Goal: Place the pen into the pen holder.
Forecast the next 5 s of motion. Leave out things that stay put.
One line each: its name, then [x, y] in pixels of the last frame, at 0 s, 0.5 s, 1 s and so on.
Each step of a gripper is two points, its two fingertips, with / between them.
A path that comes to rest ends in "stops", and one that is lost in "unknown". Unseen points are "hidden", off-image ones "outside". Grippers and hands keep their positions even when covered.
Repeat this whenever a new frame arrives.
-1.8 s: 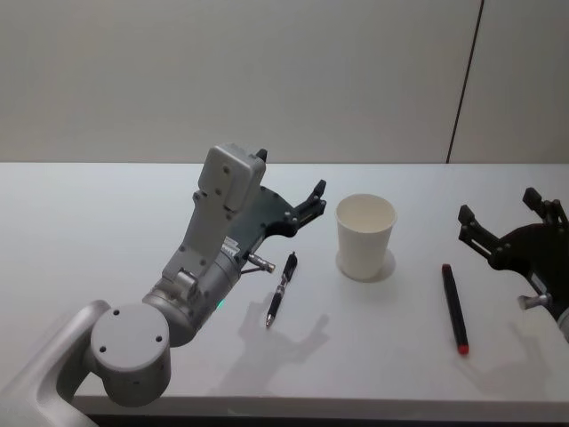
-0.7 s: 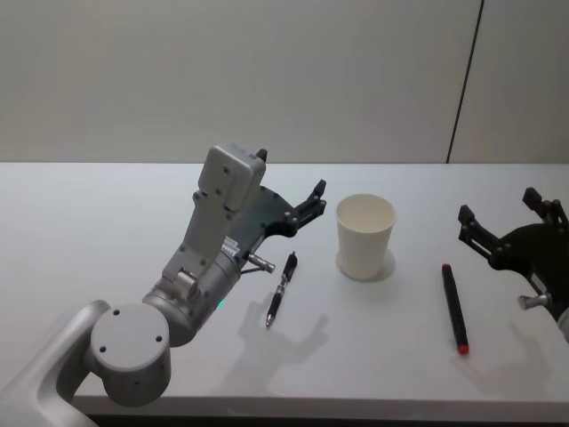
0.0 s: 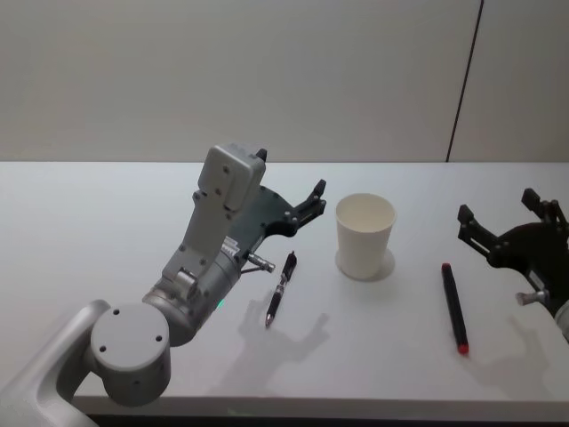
black marker with red ends: [454, 309] [454, 309] [454, 309] [454, 309] [454, 309] [454, 309] [454, 309] [454, 309] [453, 299] [452, 282] [452, 251]
right gripper: [463, 207]/[528, 191] [468, 210]/[531, 197] [466, 216]/[528, 208] [456, 238]/[518, 233] [448, 255]/[508, 251] [440, 270]/[498, 267] [433, 283]/[488, 282] [434, 289]/[471, 288] [436, 281]/[462, 280] [440, 264]/[458, 262] [443, 234]/[457, 232]

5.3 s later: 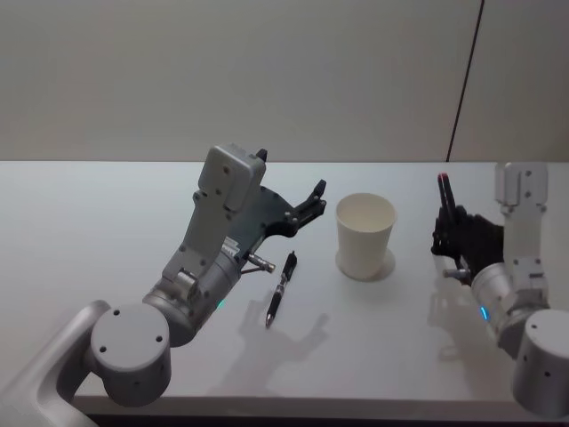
black marker with red ends: [453, 228] [445, 189] [418, 158] [389, 146] [371, 153] [360, 172] [359, 222] [368, 233] [375, 241] stops
right gripper: [444, 210]/[459, 208] [435, 172]/[451, 168] [408, 142]/[424, 137] [380, 132]/[394, 126] [361, 140]/[375, 133] [349, 148]/[364, 141] [341, 152]/[363, 142] [336, 149]/[374, 133] [338, 143]/[389, 123] [369, 125]/[424, 112] [422, 124]/[480, 121]

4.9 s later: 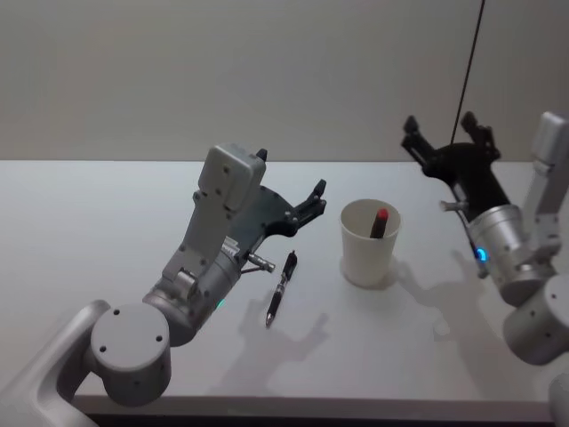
left gripper: [263, 151]/[323, 182] [263, 151]/[323, 182] [263, 151]/[323, 182] [260, 161]/[318, 190] [251, 181]/[307, 206] [236, 211]/[290, 230] [229, 229]/[279, 244] [231, 239]/[280, 254] [237, 250]/[285, 268] [243, 262]/[290, 281] [253, 273]/[284, 286]
right gripper: [411, 118]/[469, 114] [469, 146]/[528, 152] [503, 167]/[562, 177] [514, 175]/[567, 185] [519, 178]/[567, 188] stops

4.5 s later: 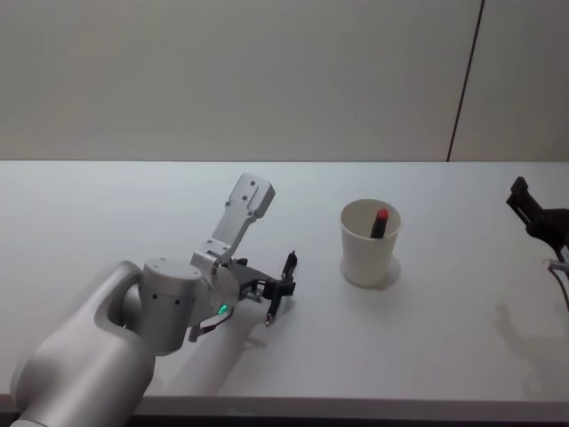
black and silver ballpoint pen: [281, 289] [278, 289] [275, 288] [273, 287] [271, 284] [269, 282] [261, 258] [251, 229] [251, 195] [267, 155] [287, 118]
left gripper: [243, 262]/[290, 281] [253, 273]/[284, 286] [263, 285]/[278, 291] [265, 288]/[274, 291] [263, 286]/[273, 289] [261, 283]/[271, 287] [252, 259]/[263, 263] [242, 230]/[253, 234] [242, 197]/[253, 201] [256, 159]/[267, 163] [273, 126]/[285, 129]

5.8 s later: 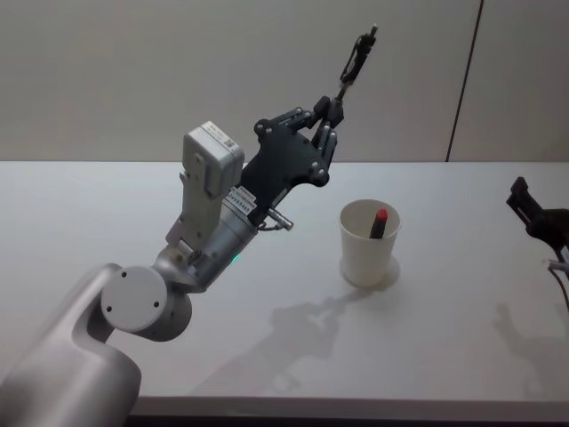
black and silver ballpoint pen: [344, 88] [342, 102] [339, 115] [335, 118] stops
left gripper: [325, 100]/[338, 103] [323, 112]/[335, 117] [321, 123]/[333, 128] [318, 126]/[330, 131] stops
right gripper: [520, 179]/[567, 189] [520, 179]/[567, 189] [520, 179]/[567, 189] [517, 178]/[567, 188] [500, 177]/[557, 184] [472, 173]/[525, 173] [451, 163]/[496, 158] [436, 147]/[473, 140] [422, 132]/[451, 123] [395, 125]/[421, 116] [370, 117]/[397, 110]

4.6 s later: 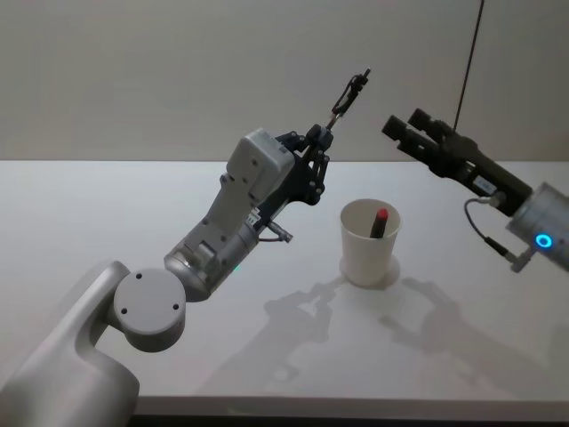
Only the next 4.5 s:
black and silver ballpoint pen: [334, 120] [334, 120] [334, 120] [334, 120] [334, 120] [335, 119] [337, 117] [339, 116] [344, 115] [348, 115]
left gripper: [317, 127]/[329, 133] [317, 127]/[329, 133] [317, 127]/[329, 133] [317, 127]/[329, 133] [317, 127]/[329, 133] [317, 127]/[329, 133] [317, 126]/[331, 135] [313, 122]/[337, 140] [305, 116]/[345, 146] [298, 110]/[353, 152]
right gripper: [389, 125]/[415, 116] [365, 116]/[393, 108] [345, 106]/[375, 99] [331, 94]/[357, 85] [323, 88]/[349, 82] [327, 87]/[342, 82] [330, 85]/[341, 81] [334, 83]/[344, 78] [339, 81]/[350, 76] [344, 79]/[355, 74]

